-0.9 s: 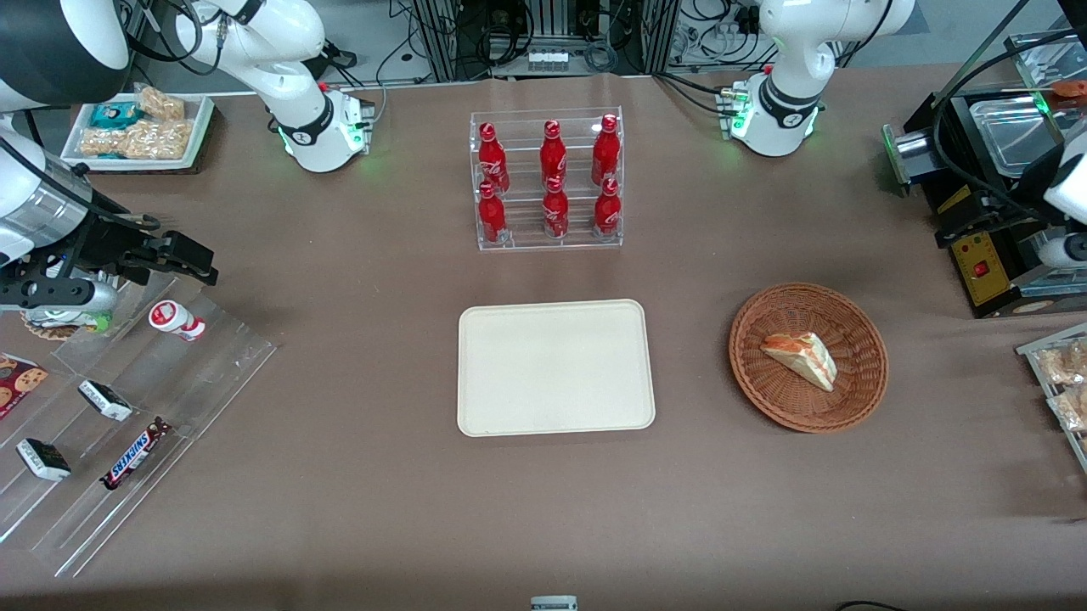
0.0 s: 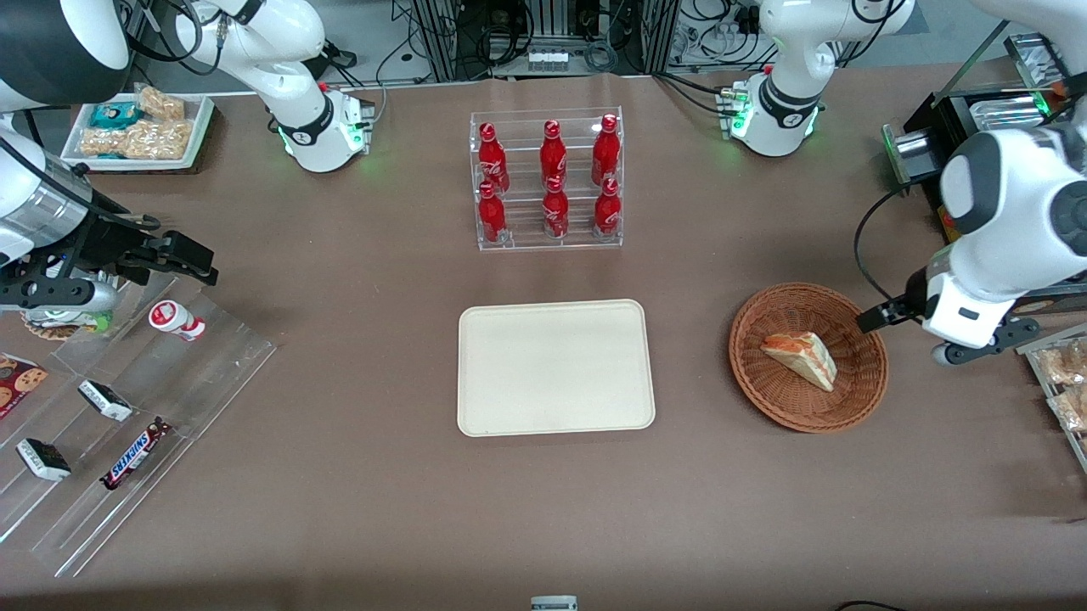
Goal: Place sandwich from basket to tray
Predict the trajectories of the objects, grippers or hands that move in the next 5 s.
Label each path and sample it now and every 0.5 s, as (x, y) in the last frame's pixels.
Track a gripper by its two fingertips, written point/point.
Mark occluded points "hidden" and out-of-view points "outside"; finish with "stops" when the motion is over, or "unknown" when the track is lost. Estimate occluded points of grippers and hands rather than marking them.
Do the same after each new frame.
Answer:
triangular sandwich: (803, 358) (803, 358) (803, 358) (801, 361) (780, 353) (689, 349) (586, 362) (564, 368) stops
gripper: (865, 326)/(915, 308) (833, 353)/(857, 313) (807, 374)/(826, 334) (795, 373)/(810, 342) (803, 352)/(811, 340) (664, 326)/(671, 322) (574, 332)/(581, 331) (556, 349)/(563, 348) (540, 360)/(578, 357) (647, 374)/(698, 346) (876, 313)/(931, 278)

